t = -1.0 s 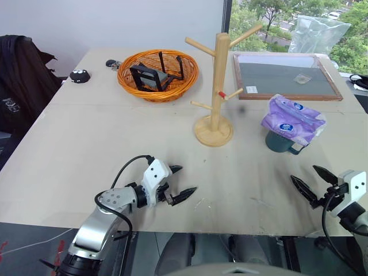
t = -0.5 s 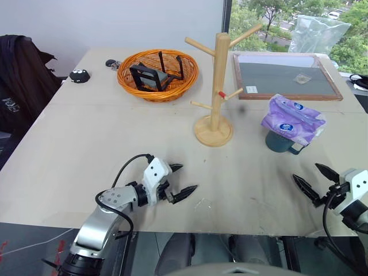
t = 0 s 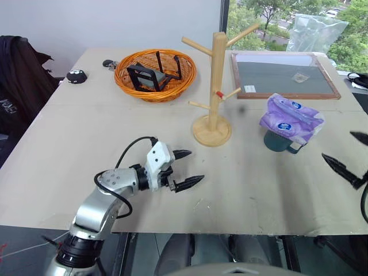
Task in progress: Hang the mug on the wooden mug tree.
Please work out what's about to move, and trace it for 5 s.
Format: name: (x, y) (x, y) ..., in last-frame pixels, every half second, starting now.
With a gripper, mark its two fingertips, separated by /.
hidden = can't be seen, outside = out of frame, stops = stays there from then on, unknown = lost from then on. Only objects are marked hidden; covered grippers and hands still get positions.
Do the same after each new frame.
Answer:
purple tissue pack: (293, 120) (295, 119) (293, 115) (313, 108) (361, 142) (357, 167) (358, 166) (359, 166) (359, 166) hidden hidden
teal mug with yellow interior: (288, 133) (288, 133) (288, 133) (288, 133) (288, 133) (288, 133) (288, 133) (289, 133) (293, 117) (227, 109) (220, 113)
left gripper: (192, 152)/(205, 176) (209, 137)/(220, 166) (208, 133)/(221, 162) (221, 127)/(235, 156) (253, 119)/(266, 150) (256, 118)/(268, 149) (250, 117)/(263, 146) (244, 116)/(258, 143) (225, 120)/(242, 145) (173, 120)/(190, 140) (171, 123)/(188, 143)
right gripper: (350, 132)/(321, 154) (293, 115)/(274, 140) (281, 122)/(279, 127) (307, 114)/(303, 118) (358, 140)/(356, 144) (341, 137)/(341, 143) (323, 140)/(321, 143) (305, 142)/(300, 144) (311, 122)/(306, 126) (243, 100)/(241, 105) (250, 108)/(242, 117)

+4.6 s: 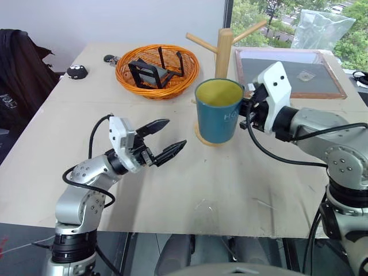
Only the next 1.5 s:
teal mug with yellow interior: (221, 110) (219, 113) (218, 117) (217, 118)
left gripper: (170, 120)/(187, 140) (171, 124)/(188, 144) (173, 128)/(190, 148) (177, 143)/(193, 162)
right gripper: (238, 101)/(236, 106) (252, 109)/(244, 120) (267, 118)/(251, 133) (278, 145)/(260, 161)

